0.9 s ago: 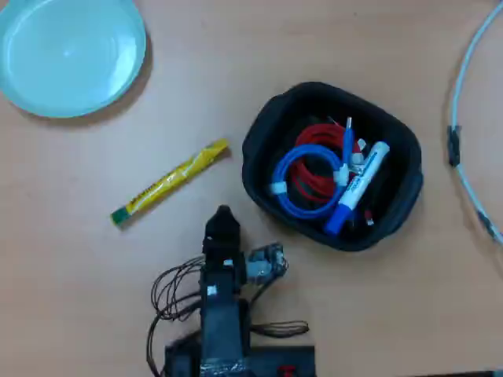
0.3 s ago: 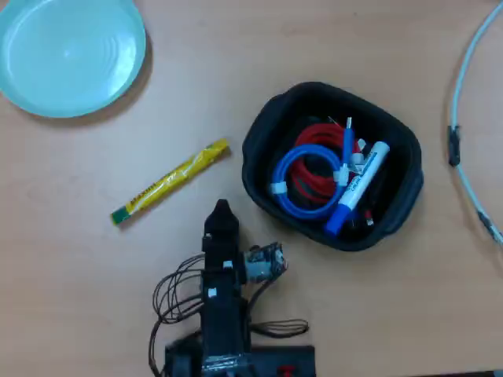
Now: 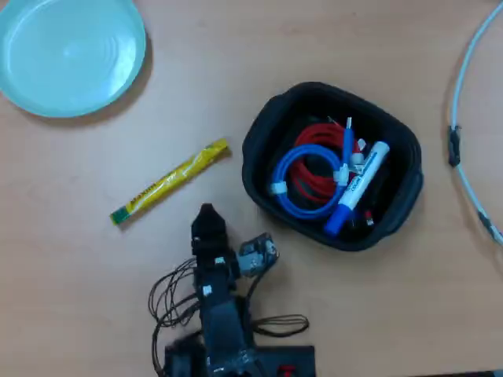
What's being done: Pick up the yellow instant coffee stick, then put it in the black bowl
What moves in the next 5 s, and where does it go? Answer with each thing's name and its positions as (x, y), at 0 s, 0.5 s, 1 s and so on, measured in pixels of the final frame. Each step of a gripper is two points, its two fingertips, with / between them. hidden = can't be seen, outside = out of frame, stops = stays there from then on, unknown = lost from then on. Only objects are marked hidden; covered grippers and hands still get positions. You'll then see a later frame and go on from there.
yellow instant coffee stick: (170, 181) (170, 181) (170, 181) (170, 181) (170, 182) (171, 184) (170, 189) (163, 192) (152, 184) (177, 168) (238, 153)
gripper: (203, 230)/(205, 256) (194, 232)/(204, 258) (175, 202)/(193, 222) (158, 188)/(181, 207) (144, 189)/(169, 205) (150, 190)/(169, 207) (160, 208)/(161, 209) (152, 210)/(152, 211) (138, 199)/(139, 200) (162, 181)/(163, 183) (217, 155)/(217, 157)

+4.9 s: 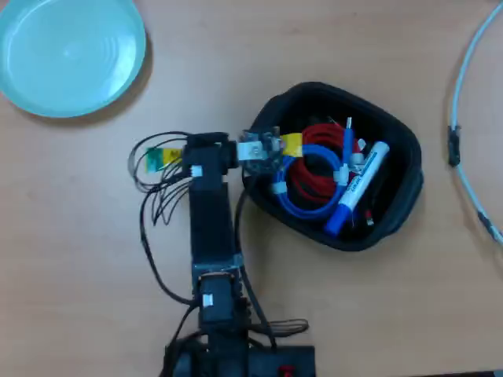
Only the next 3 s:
yellow instant coffee stick: (224, 152) (293, 156) (313, 156) (325, 157) stops
gripper: (207, 158)/(207, 159) (274, 155)/(273, 157) (303, 151)/(302, 153) (305, 155)/(302, 161) (314, 141)/(299, 173) (307, 146)/(291, 182) (238, 186)/(235, 222)

